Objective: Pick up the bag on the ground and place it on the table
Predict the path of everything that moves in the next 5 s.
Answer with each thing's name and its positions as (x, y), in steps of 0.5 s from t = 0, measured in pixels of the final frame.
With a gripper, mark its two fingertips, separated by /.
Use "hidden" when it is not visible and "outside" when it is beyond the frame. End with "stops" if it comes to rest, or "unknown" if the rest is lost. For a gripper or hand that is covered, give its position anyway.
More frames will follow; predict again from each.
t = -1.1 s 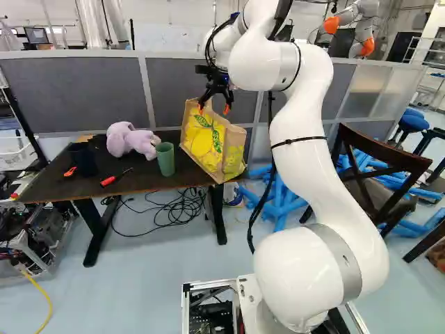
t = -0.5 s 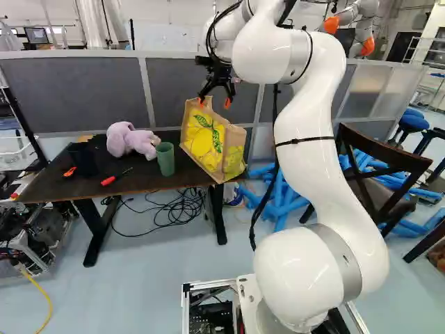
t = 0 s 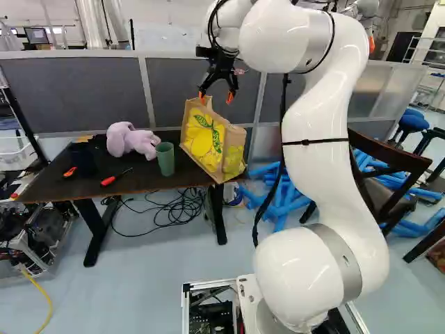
robot's right gripper: (203, 105)/(227, 104) (203, 103)/(227, 103) (203, 103)/(227, 103) (203, 103)/(227, 103) (203, 103)/(227, 103) (203, 103)/(227, 103) (204, 105)/(228, 104) (205, 107)/(229, 106) (208, 111)/(232, 109) (212, 117)/(236, 114) (216, 123)/(242, 120)

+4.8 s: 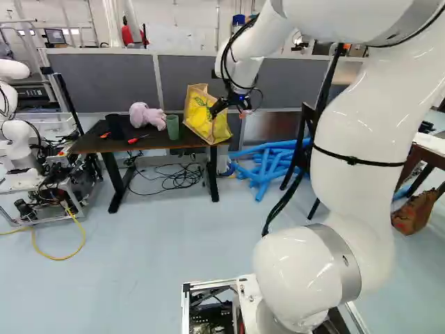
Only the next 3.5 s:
robot's right gripper: (214, 120)/(239, 118) (219, 127)/(245, 124) (223, 134)/(250, 132) (226, 140)/(255, 139) (228, 145)/(258, 144) (230, 149)/(260, 147) stops

